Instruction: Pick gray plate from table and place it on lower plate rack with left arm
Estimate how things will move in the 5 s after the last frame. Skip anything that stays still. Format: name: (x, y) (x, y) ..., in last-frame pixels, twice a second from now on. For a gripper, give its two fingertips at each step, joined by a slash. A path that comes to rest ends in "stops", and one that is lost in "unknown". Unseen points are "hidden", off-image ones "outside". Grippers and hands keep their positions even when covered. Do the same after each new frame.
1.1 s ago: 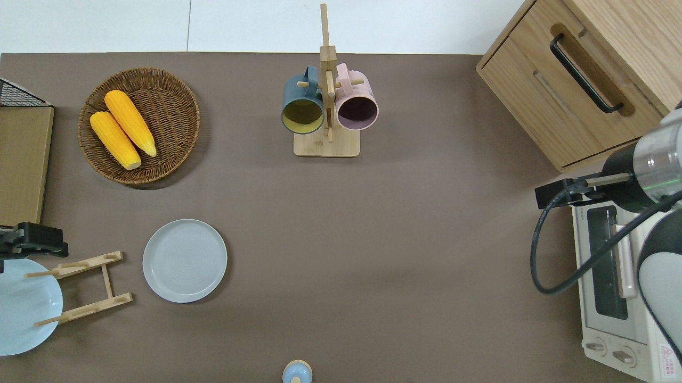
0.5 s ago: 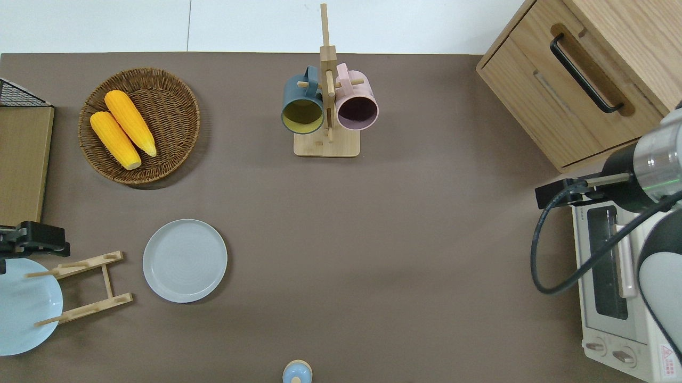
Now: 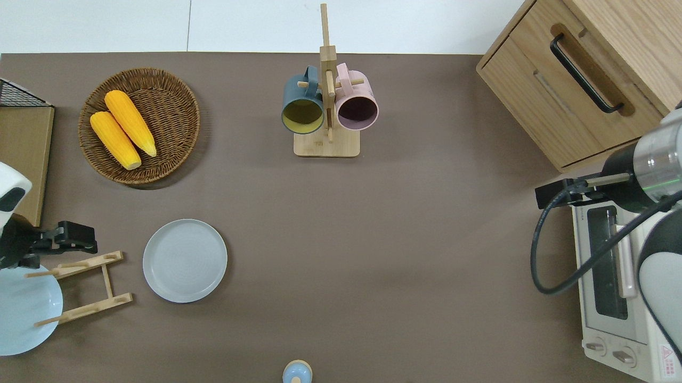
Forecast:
gray plate: (185, 261) (185, 261) (185, 261) (186, 261) (188, 260) (181, 257) (166, 255) (137, 258) (86, 272) (62, 294) (60, 298)
robot's left gripper: (95, 249)/(42, 263) (132, 249)/(86, 261) (151, 267)/(109, 279) (159, 272)/(120, 285) (160, 271)/(147, 277) (155, 274)/(154, 274) (138, 269)/(138, 269) (88, 274)/(88, 274) (29, 281)/(29, 281) (3, 298)/(3, 298) (6, 305)/(6, 305)

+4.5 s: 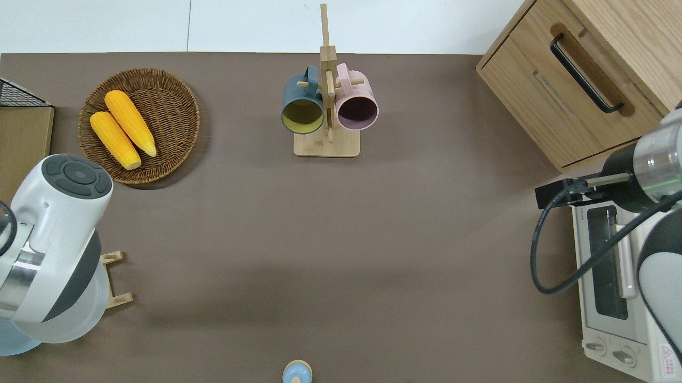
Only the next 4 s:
gray plate: (61, 296) (60, 298) (64, 296) (74, 289) stops
robot's left gripper: (3, 298)/(3, 298) (7, 306)/(7, 306) (13, 305)/(7, 306) (42, 292)/(1, 300) (82, 272)/(26, 289) (116, 242)/(59, 263) (78, 229)/(15, 246) (36, 231)/outside (55, 226)/outside

